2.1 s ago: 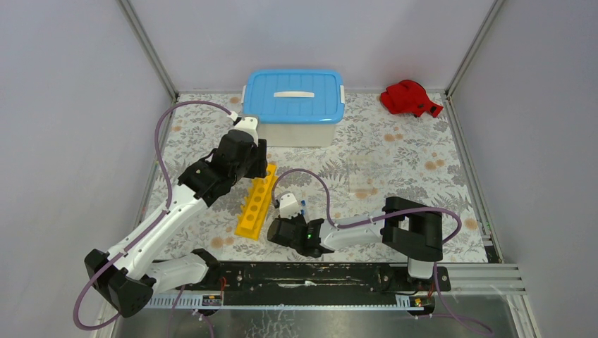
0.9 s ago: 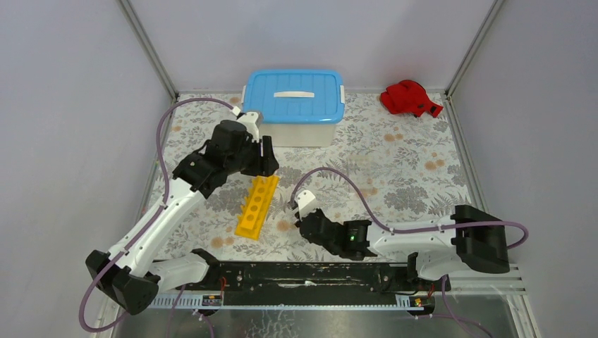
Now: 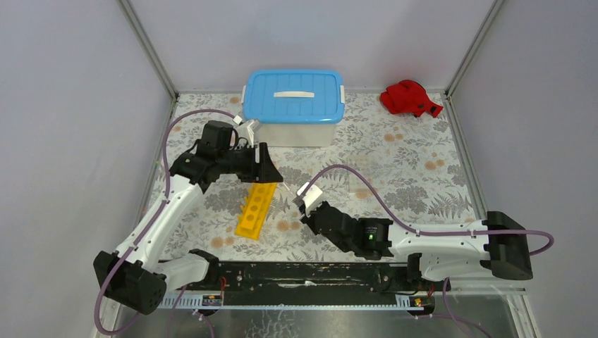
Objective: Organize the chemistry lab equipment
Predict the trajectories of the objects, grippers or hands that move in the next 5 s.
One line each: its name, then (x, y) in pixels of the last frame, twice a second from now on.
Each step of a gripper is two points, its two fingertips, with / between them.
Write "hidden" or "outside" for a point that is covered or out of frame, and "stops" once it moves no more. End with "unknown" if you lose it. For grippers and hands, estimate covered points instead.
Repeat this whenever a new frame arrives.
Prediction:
robot's left gripper: (271, 178)/(283, 178) (276, 183)/(286, 183) (280, 183)/(288, 182) (282, 186)/(286, 186) stops

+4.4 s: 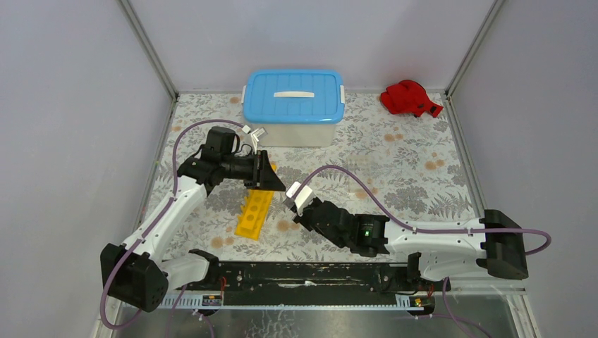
clear glass test tube: (285, 192) (285, 193) (285, 193) (285, 193) (280, 184) (265, 163) (261, 164) (262, 167) (263, 169) stops
robot's left gripper: (283, 188)/(287, 188) (284, 189)/(285, 189) (284, 189)/(285, 189) (284, 189)/(284, 189) (282, 180)/(282, 180) (264, 153)/(264, 153) (264, 150)/(264, 150) (263, 153)/(264, 153) (263, 156)/(263, 156) stops
robot's right gripper: (294, 202)/(294, 202) (295, 202)/(295, 202) (296, 202)/(296, 202) (296, 204)/(299, 200) (295, 208)/(305, 196) (303, 202)/(317, 189) (306, 199)/(321, 186) (308, 197)/(324, 185) stops

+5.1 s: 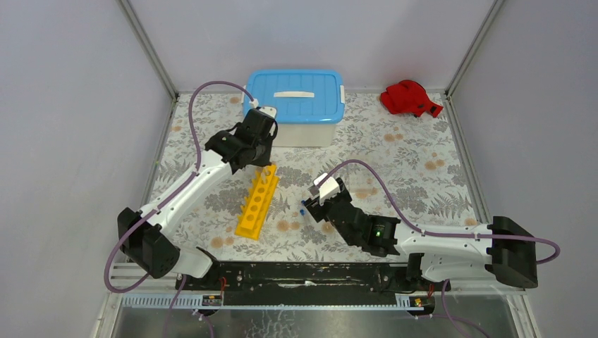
robot's left gripper: (264, 158)/(264, 158) (265, 162)/(265, 162) (266, 167)/(266, 167) (267, 170)/(267, 170) (266, 171)/(268, 172) (262, 170)/(271, 172) (263, 155)/(275, 157) (268, 141)/(281, 143) (278, 153)/(290, 157) stops
robot's right gripper: (311, 197)/(328, 185) (311, 197)/(328, 184) (311, 196)/(329, 184) (312, 196)/(329, 184) (311, 197)/(328, 185) (311, 197)/(328, 185) (312, 197)/(329, 185) (317, 196)/(335, 186) (319, 190)/(337, 183) (309, 203)/(322, 195) (306, 211)/(318, 203)

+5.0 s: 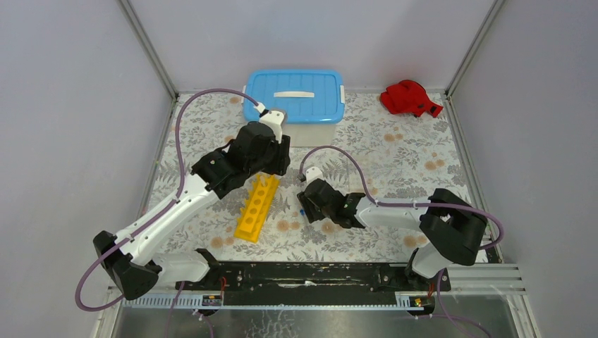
small blue-capped tube: hidden hidden hidden hidden hidden (311, 197) (309, 195) (305, 195) (301, 194) stops
robot's left gripper: (277, 157)/(290, 161) (277, 156)/(290, 160) (277, 158)/(290, 161) (276, 157)/(289, 161) (280, 159)/(295, 163) (283, 162)/(295, 162) (294, 180)/(302, 179) (295, 181)/(302, 181) (295, 182)/(301, 183) (296, 184)/(301, 185) (296, 188)/(299, 188)
robot's right gripper: (306, 211)/(318, 203) (307, 212)/(317, 206) (307, 214)/(316, 208) (310, 213)/(313, 211) (315, 212)/(317, 211) (314, 202)/(316, 200) (312, 202)/(314, 200) (308, 202)/(310, 200) (305, 200)/(307, 198) (302, 198)/(304, 196) (300, 197)/(302, 195)

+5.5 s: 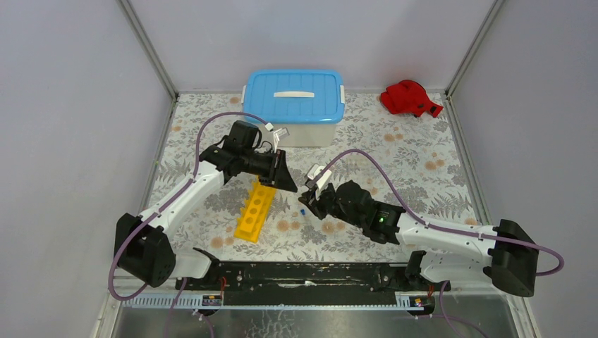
robot's left gripper: (296, 189)/(298, 189) (296, 189)/(298, 189) (296, 182)/(297, 182) (298, 164)/(300, 165) (303, 163)/(305, 164) (302, 163)/(305, 164) (302, 163)/(305, 164) (303, 163)/(305, 164) (303, 164)/(305, 165) (302, 163)/(304, 164) (296, 165)/(299, 166)
robot's right gripper: (299, 197)/(301, 195) (299, 197)/(301, 195) (297, 201)/(306, 188) (321, 177)/(338, 170) (369, 158)/(387, 161) (372, 166)/(382, 169) (366, 170)/(375, 172) (365, 168)/(374, 170) (365, 168)/(372, 169) (364, 168)/(368, 170) (346, 165)/(349, 169)

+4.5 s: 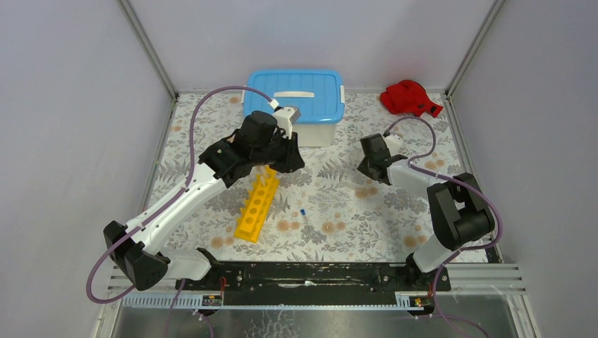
robot's left gripper: (302, 163)/(304, 164) (296, 165)/(299, 166) (291, 167)/(294, 168) (288, 168)/(290, 169) (287, 168)/(289, 169) (289, 170)/(291, 171) (307, 172)/(310, 173) (314, 172)/(316, 173) stops
robot's right gripper: (364, 168)/(368, 170) (346, 165)/(349, 169) (344, 177)/(346, 181) (332, 178)/(338, 191) (330, 172)/(336, 186) (344, 158)/(352, 172) (365, 155)/(376, 166) (367, 152)/(380, 161) stops

